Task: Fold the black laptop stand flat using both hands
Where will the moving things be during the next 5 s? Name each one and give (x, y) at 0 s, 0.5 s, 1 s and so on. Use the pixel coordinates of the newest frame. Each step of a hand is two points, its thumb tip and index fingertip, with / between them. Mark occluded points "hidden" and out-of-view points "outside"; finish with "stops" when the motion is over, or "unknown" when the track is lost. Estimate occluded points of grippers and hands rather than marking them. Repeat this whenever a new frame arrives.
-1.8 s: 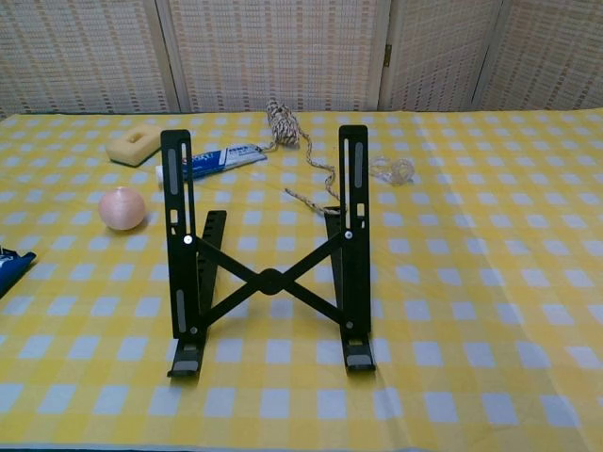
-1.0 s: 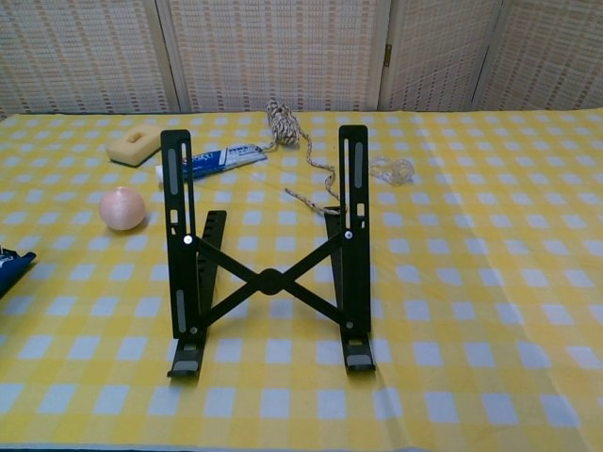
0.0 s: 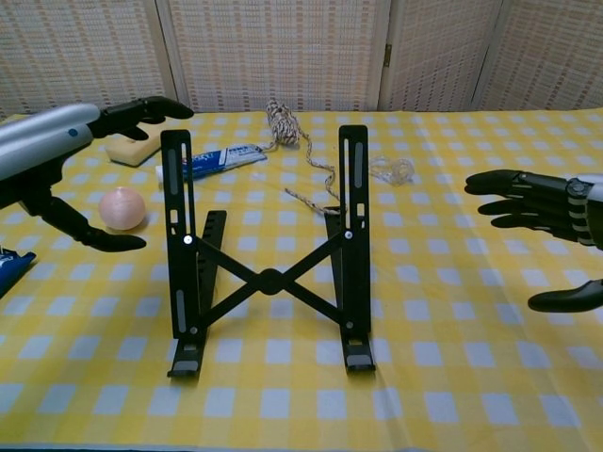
black folding laptop stand: (270, 259) (270, 259) (270, 259) (263, 261) (260, 272) (258, 279) (257, 281) (253, 283) stops
left robot hand: (145, 244)/(193, 114) (176, 215)/(209, 80) (127, 212)/(153, 88) (105, 272)/(143, 157) (120, 330)/(173, 226) (158, 339)/(198, 257) (168, 323)/(199, 254) (161, 304)/(187, 241) (153, 298)/(179, 235) stops
right robot hand: (529, 303)/(465, 182) (451, 276)/(408, 172) (390, 242)/(358, 152) (406, 278)/(336, 163) (430, 331)/(339, 169) (443, 371)/(341, 189) (450, 402)/(337, 207) (456, 434)/(331, 231) (440, 426)/(327, 235) (417, 378)/(327, 235) (413, 359)/(331, 257)

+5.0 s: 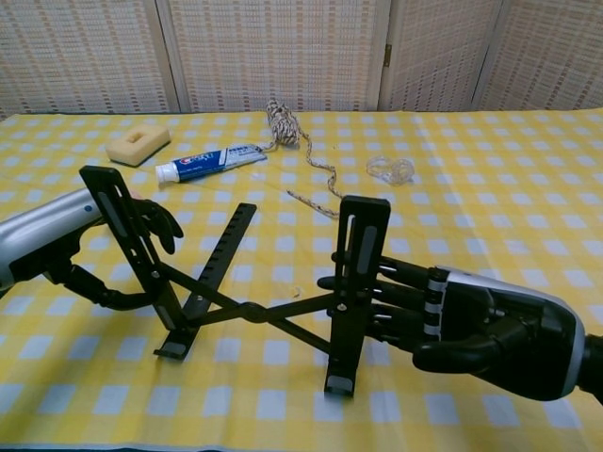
left robot hand: (156, 298)/(183, 236) (155, 298)/(182, 235) (154, 299)/(182, 235) (153, 299)/(181, 235) (153, 297)/(179, 233) (152, 306)/(181, 240) (160, 317)/(187, 253) (168, 316)/(192, 268) (170, 315)/(195, 277) (171, 314)/(194, 278) (165, 314)/(190, 280)
right robot hand: (413, 359)/(331, 257) (396, 355)/(352, 276) (377, 357)/(359, 286) (360, 355)/(343, 283) (354, 340)/(337, 281) (354, 317)/(331, 267) (365, 291)/(329, 238) (369, 286)/(329, 230) (367, 290)/(328, 235) (366, 291)/(328, 237) (361, 294)/(326, 240)

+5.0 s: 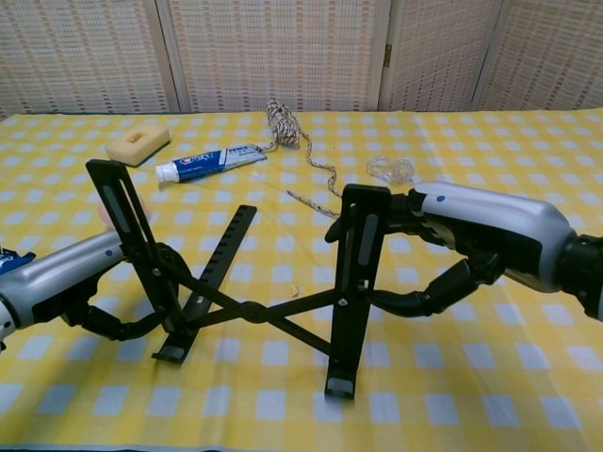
black folding laptop stand: (251, 279) (253, 282) (256, 272) (266, 265) (273, 273) (275, 292) stops
left robot hand: (165, 314)/(190, 280) (167, 320)/(192, 284) (159, 319)/(204, 239) (134, 266)/(175, 174) (125, 229)/(166, 136) (148, 229)/(197, 147) (182, 243)/(232, 168) (195, 246)/(239, 174) (201, 248)/(240, 177) stops
right robot hand: (361, 294)/(326, 240) (367, 304)/(327, 246) (359, 267)/(326, 169) (384, 197)/(373, 107) (412, 159)/(404, 61) (433, 184)/(415, 100) (429, 226)/(418, 195) (417, 257)/(407, 229) (410, 280)/(399, 254) (392, 292)/(381, 267) (375, 296)/(365, 272)

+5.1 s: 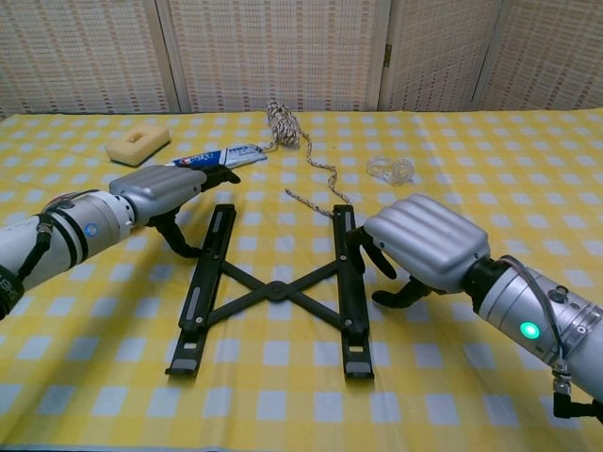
black folding laptop stand: (275, 292) (274, 293) (271, 296) (268, 300) (267, 306) (266, 316) stops
left robot hand: (203, 252)/(240, 181) (202, 254)/(241, 184) (205, 255)/(244, 188) (212, 258)/(249, 192) (226, 265)/(263, 195) (238, 271)/(276, 196) (228, 252)/(262, 171) (203, 229)/(234, 145) (184, 223)/(213, 140) (177, 225)/(203, 144) (174, 224)/(199, 143)
right robot hand: (372, 297)/(362, 272) (364, 297)/(351, 273) (353, 300)/(338, 277) (340, 300)/(325, 278) (325, 298)/(311, 275) (317, 297)/(302, 272) (323, 302)/(270, 238) (328, 316)/(236, 247) (316, 332)/(216, 286) (307, 338)/(210, 298) (302, 331)/(219, 298)

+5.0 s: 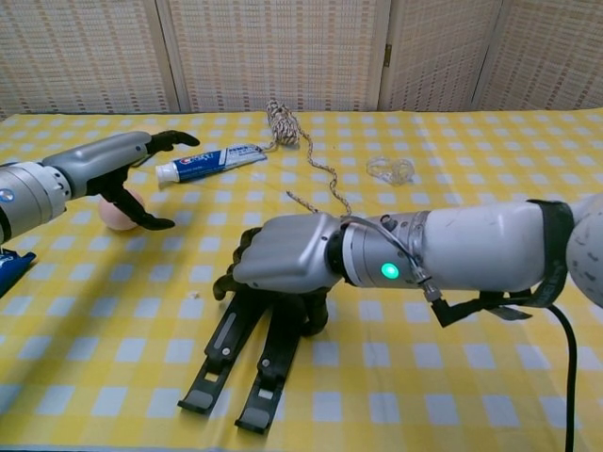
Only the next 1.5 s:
black folding laptop stand: (264, 318) (268, 312) (275, 309) (277, 309)
left robot hand: (174, 224)/(199, 143) (177, 223)/(202, 142) (165, 208)/(189, 123) (85, 176)/(104, 82)
right robot hand: (302, 331)/(218, 299) (299, 319)/(242, 294) (323, 278)/(249, 222) (478, 201)/(414, 105)

